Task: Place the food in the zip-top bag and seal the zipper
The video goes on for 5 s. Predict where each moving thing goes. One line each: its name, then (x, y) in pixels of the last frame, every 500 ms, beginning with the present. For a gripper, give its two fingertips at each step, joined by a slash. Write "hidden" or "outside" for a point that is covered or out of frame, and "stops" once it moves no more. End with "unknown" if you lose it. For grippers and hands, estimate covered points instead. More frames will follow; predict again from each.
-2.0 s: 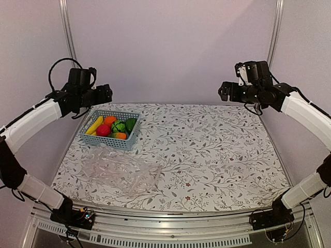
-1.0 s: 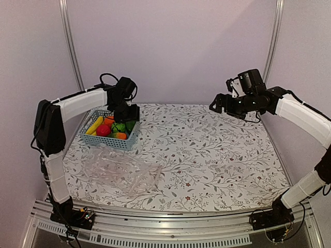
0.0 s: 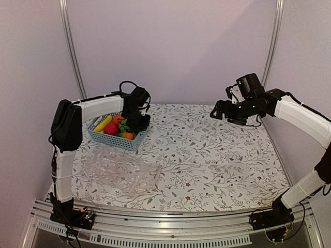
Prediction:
blue plastic basket: (118, 131) (164, 145) (172, 143) (172, 143) (172, 143) (176, 141) (202, 146) (224, 149) stops
small striped toy watermelon: (125, 127) (169, 142) (178, 145) (178, 145) (178, 145) (177, 142) (201, 148) (223, 152) stops
green and orange toy mango: (125, 136) (163, 150) (170, 156) (170, 157) (170, 156) (167, 152) (190, 158) (211, 160) stops
yellow toy bananas: (104, 125) (146, 132) (158, 132) (158, 132) (158, 132) (165, 128) (192, 132) (217, 135) (217, 135) (217, 135) hidden
red toy apple: (111, 130) (153, 137) (163, 141) (163, 141) (163, 141) (162, 136) (187, 141) (211, 143) (211, 143) (211, 143) hidden
toy orange: (118, 121) hidden (177, 135) (177, 135) (177, 135) (182, 133) (208, 139) (232, 145) (232, 145) (232, 145) hidden
dark green toy pepper: (138, 127) (185, 141) (193, 148) (193, 148) (193, 148) (188, 149) (210, 157) (235, 162) stops
robot's left gripper: (144, 130)/(145, 130) (184, 148)/(189, 150) (160, 120)/(169, 123) (134, 130)/(143, 131) (124, 130)/(134, 131) (124, 130)/(134, 131) (135, 135)/(144, 135) (145, 135)/(155, 137) (122, 151)/(137, 155) (85, 153)/(101, 148) (82, 158)/(94, 152)
robot's right gripper: (210, 116)/(227, 121) (217, 115)/(233, 122) (207, 122)/(220, 124) (188, 121)/(198, 120) (187, 128)/(195, 127) (191, 128)/(191, 128) (219, 137)/(219, 137) (241, 143)/(247, 143) (219, 126)/(230, 126) (165, 154)/(173, 148) (134, 176)/(140, 164)

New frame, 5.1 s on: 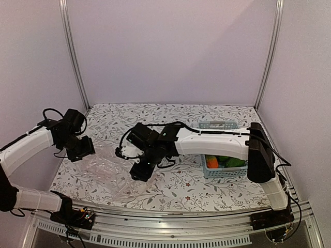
clear zip-top bag: (115, 172) (119, 172) (121, 172) (122, 171) (128, 159) (134, 147) (147, 126) (157, 117) (162, 116) (153, 117) (147, 115)
robot's left gripper: (82, 158)/(94, 153) (92, 156)/(98, 154) (102, 151)/(102, 151) (106, 151)/(106, 151) (106, 146)/(106, 146) (101, 115)/(111, 111) (112, 100)/(124, 93) (136, 95)/(149, 90) (141, 108)/(150, 106) (138, 103)/(138, 103) (138, 101)/(138, 101)
robot's right gripper: (135, 178)/(141, 166) (149, 185)/(154, 172) (150, 185)/(153, 172) (137, 191)/(140, 178) (140, 169)/(140, 169) (147, 136)/(147, 136) (161, 121)/(161, 121) (163, 103)/(163, 103) (162, 105)/(162, 105) (151, 107)/(157, 108) (152, 101)/(162, 101)

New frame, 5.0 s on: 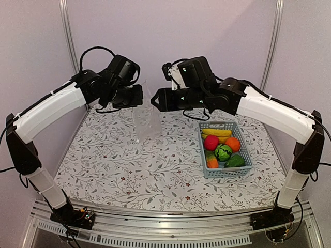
clear zip-top bag: (147, 115) (150, 118) (148, 119) (151, 117) (153, 119) (146, 113) (139, 113) (149, 131) (156, 134) stops
robot's left gripper: (138, 101)/(138, 101) (141, 101)/(141, 101) (139, 101)/(147, 99) (141, 103)/(148, 101) (143, 105)/(143, 105) (136, 98)/(136, 98) (132, 102)/(132, 102) (156, 119)/(156, 119) (164, 123)/(164, 123) stops
robot's right gripper: (152, 101)/(162, 101) (152, 104)/(164, 102) (161, 103)/(161, 103) (163, 102)/(163, 102) (164, 106)/(164, 106) (181, 94)/(194, 98) (219, 127)/(228, 127) (218, 147)/(231, 148) (215, 153)/(228, 154) (218, 144)/(232, 145) (213, 146)/(228, 147)

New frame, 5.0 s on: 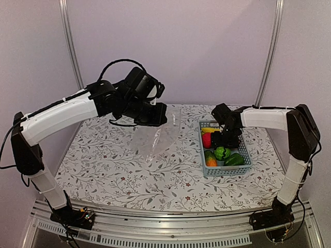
clear zip-top bag: (157, 133) (155, 131) (165, 127) (177, 121) (173, 120) (167, 122) (166, 122) (167, 122) (165, 123) (161, 123) (157, 123)
small striped toy watermelon: (222, 152) (226, 144) (208, 125) (186, 107) (176, 118) (163, 132) (163, 136) (167, 137) (168, 140) (162, 141) (157, 143)
robot's left gripper: (165, 121)/(165, 121) (164, 119)/(164, 119) (170, 112)/(170, 112) (173, 101)/(173, 101) (167, 103)/(167, 103) (165, 100)/(165, 100) (166, 101)/(166, 101) (156, 108)/(166, 106) (153, 106)/(153, 106) (153, 105)/(153, 105) (149, 109)/(149, 109)
robot's right gripper: (213, 147)/(228, 147) (217, 139)/(231, 140) (191, 99)/(203, 104) (175, 88)/(186, 93) (168, 108)/(182, 110) (170, 94)/(187, 96) (176, 110)/(186, 111) (176, 110)/(176, 110) (173, 109)/(173, 109) (184, 103)/(195, 107) (210, 132)/(220, 135)

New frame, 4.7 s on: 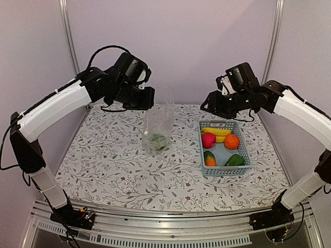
green and orange toy mango: (209, 159) (209, 159) (208, 159) (207, 151) (204, 110) (182, 92) (166, 104) (159, 141) (158, 144) stops
robot's left gripper: (153, 105)/(153, 105) (149, 111)/(149, 111) (150, 111)/(150, 111) (151, 111)/(151, 111) (155, 109)/(155, 109) (158, 108)/(158, 108) (156, 106)/(156, 106) (155, 106)/(155, 106) (155, 106)/(158, 106) (149, 109)/(154, 108) (153, 109)/(153, 109)
robot's right gripper: (201, 108)/(211, 113) (207, 143)/(217, 146) (201, 156)/(211, 159) (204, 157)/(212, 158) (204, 108)/(211, 111) (179, 84)/(186, 87) (164, 88)/(176, 89) (168, 91)/(183, 92) (168, 104)/(180, 105) (170, 109)/(174, 109) (166, 106)/(177, 108)

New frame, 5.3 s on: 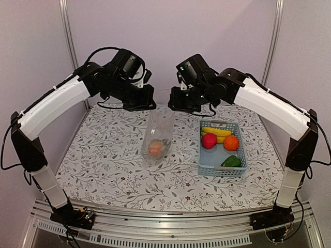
clear zip-top bag: (159, 130) (160, 130) (161, 130) (164, 129) (170, 129) (161, 130) (149, 133) (148, 133) (149, 133) (149, 133) (152, 133)
small striped toy watermelon: (158, 146) (159, 146) (160, 146) (163, 146) (171, 144) (157, 145) (138, 148) (137, 148) (137, 148) (138, 148) (141, 148)
green and orange toy mango: (157, 148) (159, 148) (161, 148) (165, 148) (171, 147) (159, 149) (142, 153) (142, 153) (143, 153) (143, 153) (146, 153)
robot's left gripper: (156, 107)/(156, 107) (152, 105)/(157, 104) (151, 104)/(155, 104) (155, 104)/(160, 104) (159, 107)/(159, 107) (151, 103)/(151, 103) (148, 113)/(148, 113) (148, 112)/(148, 112) (148, 113)/(148, 113) (148, 113)/(148, 113) (151, 112)/(151, 112)
robot's right gripper: (169, 106)/(175, 107) (175, 109)/(175, 109) (173, 107)/(173, 107) (174, 105)/(174, 105) (175, 104)/(176, 104) (201, 95)/(214, 102) (211, 123)/(224, 128) (200, 131)/(214, 135) (202, 134)/(215, 137) (204, 136)/(214, 138) (218, 122)/(226, 125)

